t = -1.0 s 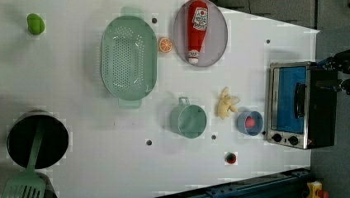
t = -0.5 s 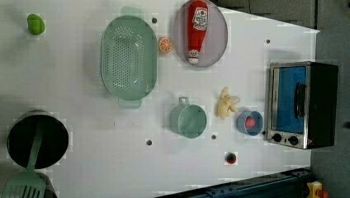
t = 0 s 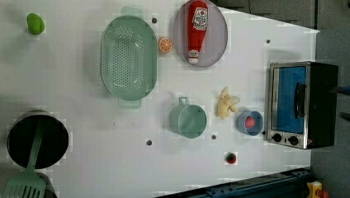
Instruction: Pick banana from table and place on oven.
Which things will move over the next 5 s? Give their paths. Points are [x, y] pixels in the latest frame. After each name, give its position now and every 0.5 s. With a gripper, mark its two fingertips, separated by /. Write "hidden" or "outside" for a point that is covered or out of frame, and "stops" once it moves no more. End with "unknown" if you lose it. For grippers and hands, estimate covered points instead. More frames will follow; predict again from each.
plush peeled banana: [226, 104] [226, 104] [226, 104] [226, 108] [226, 107] [231, 108] [290, 106] [313, 102] [331, 101] [339, 112] [333, 122]
black robot gripper: [330, 90]/[340, 114] [247, 99]/[262, 117] [232, 96]/[244, 112] [224, 100]/[235, 112] [222, 102]/[227, 107] [226, 103]/[230, 106] [286, 98]/[289, 103] [310, 94]/[313, 98] [328, 92]/[332, 96] [337, 104]/[340, 108] [335, 114]/[338, 120]

